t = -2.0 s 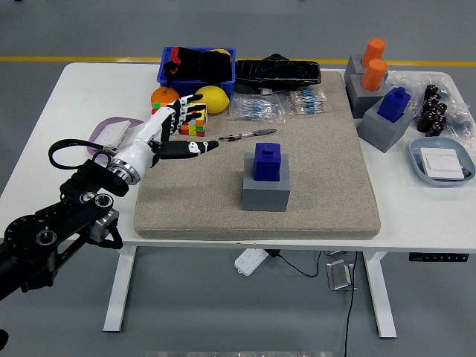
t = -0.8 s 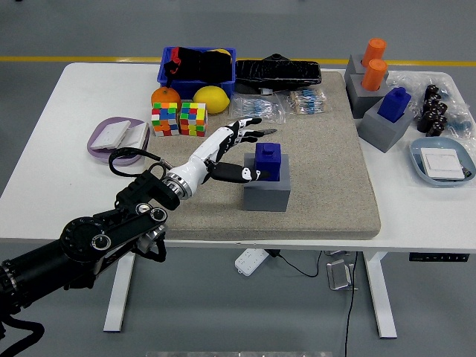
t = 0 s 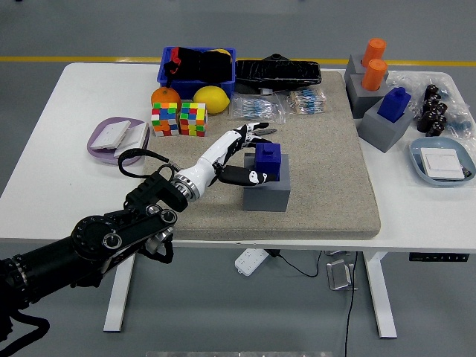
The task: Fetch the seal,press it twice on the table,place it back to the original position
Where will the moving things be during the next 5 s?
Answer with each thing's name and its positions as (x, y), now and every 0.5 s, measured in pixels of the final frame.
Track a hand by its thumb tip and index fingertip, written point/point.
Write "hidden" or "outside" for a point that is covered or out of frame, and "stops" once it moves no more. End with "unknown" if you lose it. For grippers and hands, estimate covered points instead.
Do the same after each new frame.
blue seal block: (268, 163) (268, 163) (268, 162) (267, 155) (255, 142) (219, 136) (195, 151) (186, 162) (189, 168) (193, 161) (224, 131)
black and white robot hand: (275, 177)/(268, 124) (272, 176)/(267, 124) (271, 169)/(267, 123) (271, 160)/(267, 116) (260, 147)/(255, 103) (224, 140)/(215, 100) (200, 154)/(187, 118) (192, 164)/(176, 130) (195, 172)/(181, 137) (198, 166)/(185, 130) (228, 138)/(218, 96)

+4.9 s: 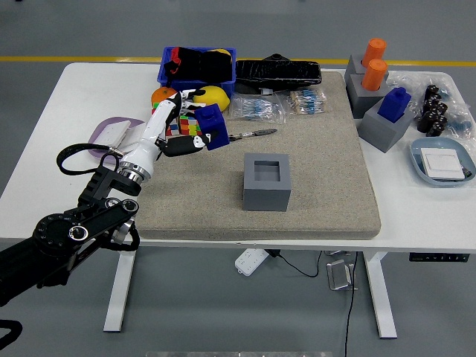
blue seal block: (212, 127) (271, 147) (278, 152) (270, 157) (269, 159) (270, 159) (269, 157) (268, 160) (270, 164) stops
black and white robot hand: (216, 135)/(205, 92) (275, 154)/(274, 109) (281, 160)/(283, 117) (274, 164)/(274, 122) (273, 165)/(273, 124) (274, 165)/(274, 124) (274, 162)/(274, 121) (272, 167)/(271, 125) (274, 171)/(273, 129) (273, 171)/(273, 130) (271, 181)/(272, 128)

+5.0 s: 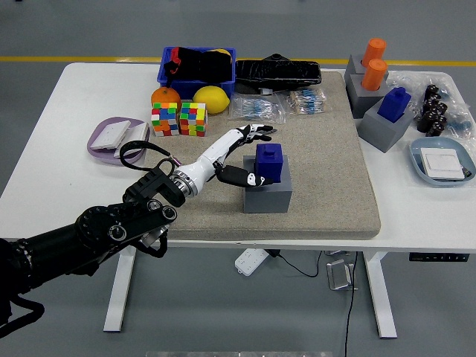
black and white robot hand: (271, 181)/(272, 128) (281, 155)/(269, 113) (203, 77)/(179, 57) (137, 71)/(103, 36) (111, 63)/(77, 33) (104, 63)/(70, 33) (100, 56)/(67, 26) (100, 53)/(66, 21) (101, 55)/(67, 21) (101, 58)/(68, 24) (102, 59)/(70, 25)

